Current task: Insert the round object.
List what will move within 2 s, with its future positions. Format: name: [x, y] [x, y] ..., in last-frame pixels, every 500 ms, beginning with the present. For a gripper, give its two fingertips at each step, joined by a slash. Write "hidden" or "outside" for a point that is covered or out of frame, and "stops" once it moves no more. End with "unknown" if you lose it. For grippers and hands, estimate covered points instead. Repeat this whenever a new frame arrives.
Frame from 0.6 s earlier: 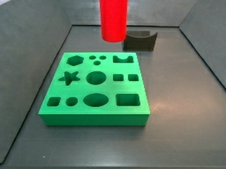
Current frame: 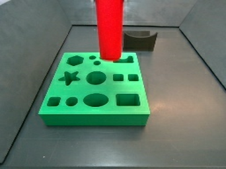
red cylinder: [110, 28] [99, 39] [89, 46] [88, 50] [90, 55]
robot gripper: [94, 2]/[125, 1] [83, 24]/[112, 23] [72, 35]/[101, 33] [72, 42]/[99, 41] [76, 50]/[102, 49]

